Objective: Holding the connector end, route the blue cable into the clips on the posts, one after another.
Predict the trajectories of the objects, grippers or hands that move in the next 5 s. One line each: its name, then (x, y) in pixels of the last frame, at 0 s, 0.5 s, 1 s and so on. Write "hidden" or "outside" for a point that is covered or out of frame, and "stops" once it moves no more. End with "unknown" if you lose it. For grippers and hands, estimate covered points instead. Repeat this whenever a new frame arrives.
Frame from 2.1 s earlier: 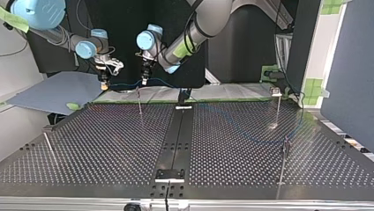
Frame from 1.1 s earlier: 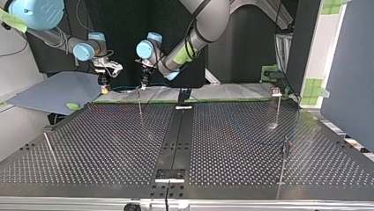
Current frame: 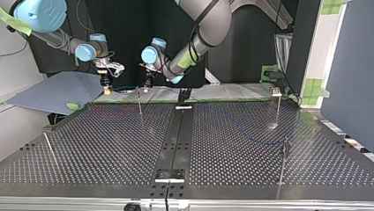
blue cable: (219, 110) (219, 112) (217, 113) (217, 112) (216, 115) (215, 117) (215, 117) (215, 118) (215, 117) (215, 111) (214, 107)
robot's left gripper: (146, 91) (148, 97) (143, 94) (148, 95) (148, 102) (152, 106) (151, 104) (153, 103) (153, 103) (152, 94) (148, 90)
robot's right gripper: (109, 90) (108, 93) (106, 94) (106, 93) (105, 97) (102, 100) stops

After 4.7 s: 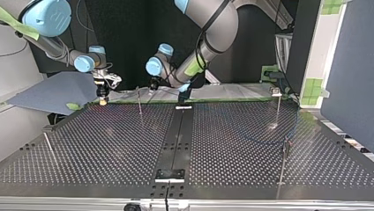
robot's left gripper: (152, 92) (146, 88) (142, 87) (142, 86) (143, 86) (143, 85) (140, 87) (141, 90) (145, 86) (151, 82) (158, 79)

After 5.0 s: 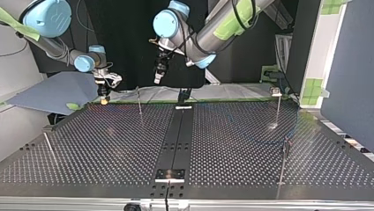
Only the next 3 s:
robot's left gripper: (158, 79) (166, 79) (176, 80) (187, 74) stops
robot's right gripper: (106, 100) (104, 99) (98, 99) (89, 106) stops

